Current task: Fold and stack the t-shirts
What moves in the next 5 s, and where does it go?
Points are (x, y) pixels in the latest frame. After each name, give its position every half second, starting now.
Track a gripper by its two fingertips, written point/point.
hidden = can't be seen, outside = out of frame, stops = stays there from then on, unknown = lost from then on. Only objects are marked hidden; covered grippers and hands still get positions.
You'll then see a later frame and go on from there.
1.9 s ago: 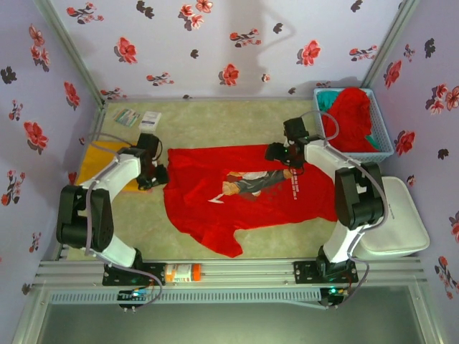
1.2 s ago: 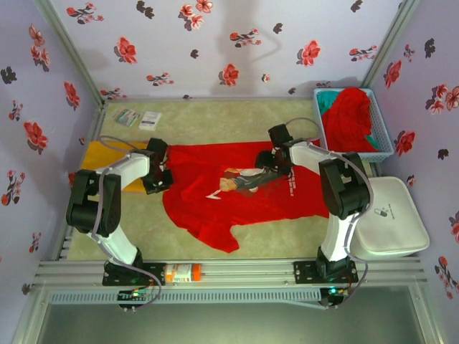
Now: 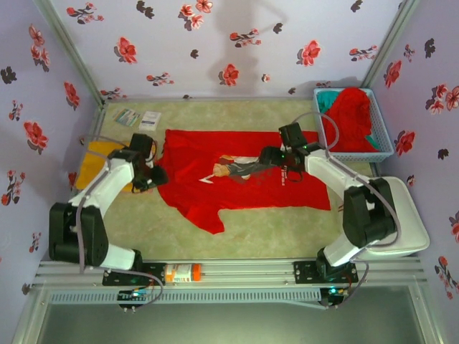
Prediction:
robot's left gripper: (153, 186)/(164, 182) (173, 223)/(181, 218) (178, 215)/(185, 209) (182, 216)/(185, 213) (184, 206)/(184, 206) (198, 178)/(198, 178) (189, 179)/(199, 179) (184, 207)/(193, 204) (201, 202)/(201, 202) (214, 178)/(217, 178) (214, 181)/(225, 184)
robot's right gripper: (265, 159)/(286, 164) (277, 176)/(298, 183) (277, 176)/(297, 183) (278, 177)/(298, 185) (281, 176)/(300, 184) (282, 176)/(301, 184) (280, 176)/(299, 184) stops

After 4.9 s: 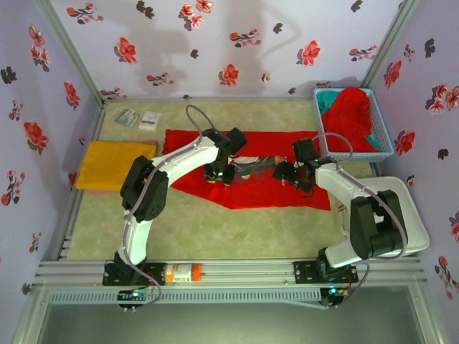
robot's left gripper: (215, 181)/(225, 183) (189, 186)/(200, 186) (192, 190)/(200, 186) (201, 184)/(205, 180) (198, 188)/(204, 184) (200, 185)/(203, 183) (199, 181)/(199, 181) (187, 185)/(187, 185) (174, 197)/(174, 197) (160, 196)/(160, 196) (161, 195)/(161, 195)
robot's right gripper: (278, 176)/(297, 184) (277, 176)/(295, 184) (278, 175)/(296, 183) (279, 175)/(298, 184) (287, 176)/(306, 186) (302, 176)/(319, 186) (311, 184)/(326, 194) (310, 198)/(320, 207) (310, 197)/(319, 206) (307, 201)/(318, 210) (308, 205)/(315, 211)

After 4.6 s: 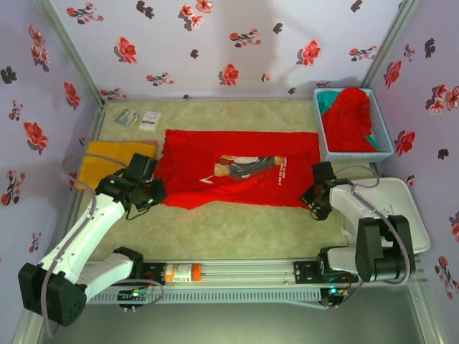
red printed t-shirt: (240, 168) (240, 169) (239, 168) (239, 167) (239, 163) (238, 159) stops
robot's left gripper: (160, 196)/(160, 196) (161, 194)/(161, 194) (160, 194)/(160, 194) (159, 195)/(159, 195) (163, 179)/(163, 179) (165, 155)/(165, 155) (169, 141)/(169, 141) (171, 136)/(171, 136) (171, 136)/(171, 136) (173, 132)/(173, 132) (167, 143)/(174, 143)
robot's right gripper: (305, 202)/(316, 211) (309, 206)/(315, 211) (311, 197)/(311, 197) (314, 192)/(314, 192) (313, 175)/(313, 175) (310, 163)/(310, 163) (310, 160)/(310, 160) (310, 159)/(310, 159) (302, 153)/(314, 160) (298, 153)/(312, 161) (290, 154)/(304, 161)

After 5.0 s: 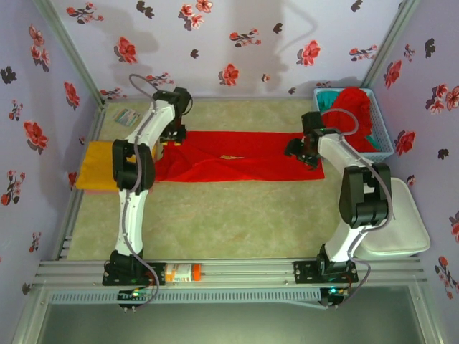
robot's left gripper: (167, 144)/(174, 144) (154, 164)/(162, 163) (160, 169)/(167, 167) (163, 171)/(163, 171) (155, 172)/(160, 171) (180, 161)/(189, 157) (194, 168)/(202, 162) (200, 165)/(203, 162) (206, 140)/(206, 140) (205, 144)/(213, 142) (186, 171)/(195, 169)
robot's right gripper: (289, 154)/(303, 161) (238, 146)/(253, 145) (231, 165)/(247, 165) (243, 166)/(257, 168) (244, 164)/(258, 167) (243, 162)/(260, 165) (247, 162)/(264, 166) (248, 162)/(265, 166) (254, 163)/(270, 167) (256, 165)/(273, 169) (277, 155)/(293, 159)

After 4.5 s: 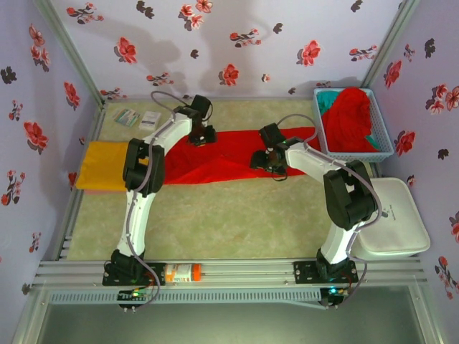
red printed t-shirt: (238, 156) (239, 159) (240, 162) (242, 171) (250, 185) (252, 191) (252, 191) (255, 187) (260, 180) (265, 174) (267, 171)
robot's left gripper: (205, 144)/(213, 142) (187, 170)/(195, 169) (180, 168)/(188, 166) (195, 150)/(202, 149) (211, 148)/(219, 148) (175, 134)/(195, 129) (156, 157)/(180, 151) (162, 182)/(185, 177) (175, 187)/(197, 182) (193, 195)/(209, 191) (218, 211)/(233, 209)
robot's right gripper: (256, 165)/(273, 169) (277, 154)/(292, 158) (284, 173)/(298, 178) (249, 219)/(264, 220) (230, 218)/(247, 215) (248, 164)/(272, 163) (233, 148)/(258, 145) (221, 156)/(242, 153) (239, 138)/(258, 142) (250, 125)/(269, 134) (258, 128)/(276, 138)

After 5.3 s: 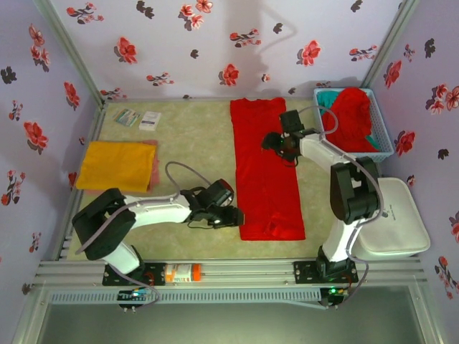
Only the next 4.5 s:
red printed t-shirt: (267, 171) (267, 171) (266, 171) (260, 170) (256, 170) (255, 170) (255, 170) (255, 170) (255, 171) (256, 157)
robot's left gripper: (231, 224)/(242, 222) (239, 230)/(247, 228) (244, 228)/(247, 227) (228, 218)/(228, 218) (209, 228)/(221, 225) (212, 225)/(223, 224) (221, 222)/(226, 221) (223, 222)/(225, 222) (225, 227)/(225, 227) (229, 196)/(229, 196)
robot's right gripper: (267, 146)/(282, 154) (274, 150)/(291, 160) (276, 162)/(293, 172) (280, 175)/(297, 184) (279, 209)/(296, 216) (278, 232)/(290, 239) (279, 234)/(290, 238) (273, 232)/(283, 236) (275, 236)/(275, 236) (284, 206)/(284, 206)

